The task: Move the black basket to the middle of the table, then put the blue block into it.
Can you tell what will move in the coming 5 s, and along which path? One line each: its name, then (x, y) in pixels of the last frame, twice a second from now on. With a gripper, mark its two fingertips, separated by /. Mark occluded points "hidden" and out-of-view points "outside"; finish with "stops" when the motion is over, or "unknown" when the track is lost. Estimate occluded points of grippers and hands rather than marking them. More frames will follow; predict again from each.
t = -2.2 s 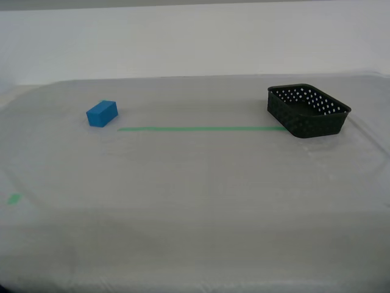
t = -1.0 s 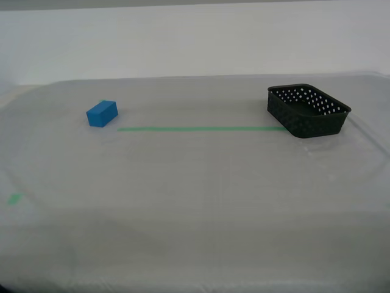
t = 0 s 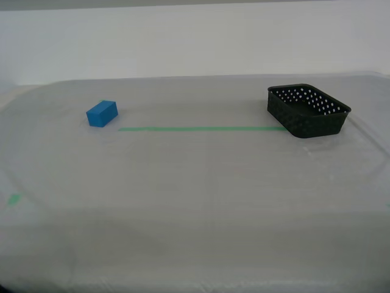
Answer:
right gripper: outside outside outside outside outside outside (389, 7)/(389, 9) (380, 17)/(383, 19) (371, 22)/(375, 23) (366, 17)/(369, 18) (366, 15)/(370, 16)

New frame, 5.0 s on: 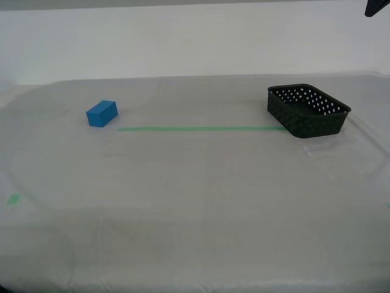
right gripper: (366, 15)/(370, 16) (368, 16)/(372, 17) (370, 17)/(374, 18) (373, 19)/(376, 19) (373, 20)/(382, 20) (362, 19)/(389, 16) (353, 24)/(387, 20) (340, 48)/(373, 44) (328, 72)/(359, 68) (316, 95)/(347, 90) (312, 110)/(341, 105)

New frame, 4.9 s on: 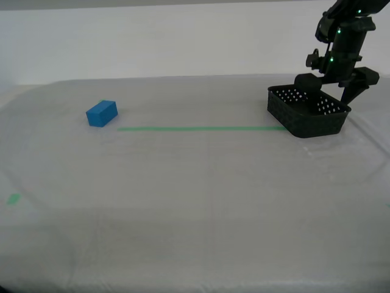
black perforated basket: (307, 111) (307, 111) (307, 111) (305, 110) (304, 108) (303, 98) (301, 76) (283, 69) (244, 71) (206, 73) (192, 85)
right gripper: (311, 110)/(341, 106) (313, 110)/(339, 106) (314, 114)/(333, 110) (318, 111)/(328, 110) (321, 108)/(324, 107) (321, 95)/(325, 94) (322, 71)/(325, 70) (304, 64)/(308, 64) (271, 66)/(275, 67) (238, 69)/(241, 70) (225, 82)/(228, 83)

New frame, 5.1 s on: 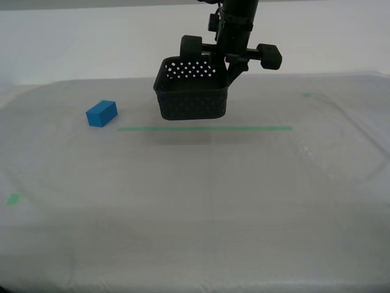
black perforated basket: (192, 88) (197, 97) (202, 110) (206, 114) (210, 117) (211, 120) (212, 123) stops
right gripper: (224, 85)/(228, 85) (227, 96)/(230, 96) (229, 110)/(233, 110) (233, 112)/(237, 112) (235, 115)/(240, 115) (234, 120)/(242, 121) (232, 125)/(244, 127) (225, 120)/(252, 121) (221, 109)/(256, 110) (225, 89)/(261, 89) (234, 68)/(272, 67)

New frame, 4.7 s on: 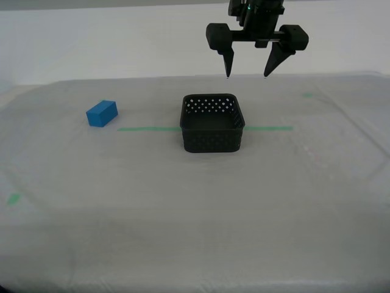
right gripper: (228, 78)/(266, 77) (240, 60)/(277, 59) (268, 56)/(306, 55) (323, 73)/(365, 73) (328, 74)/(369, 73) stops

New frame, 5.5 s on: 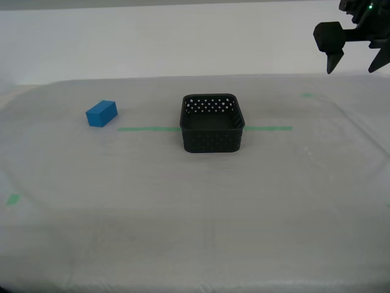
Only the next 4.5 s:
left gripper: outside (34, 14)/(38, 13) (46, 20)/(50, 19) (52, 22)/(56, 22) (49, 23)/(63, 24) (45, 24)/(69, 25) (43, 25)/(76, 26) (42, 26)/(77, 26) (52, 53)/(85, 55) (68, 77)/(97, 79)

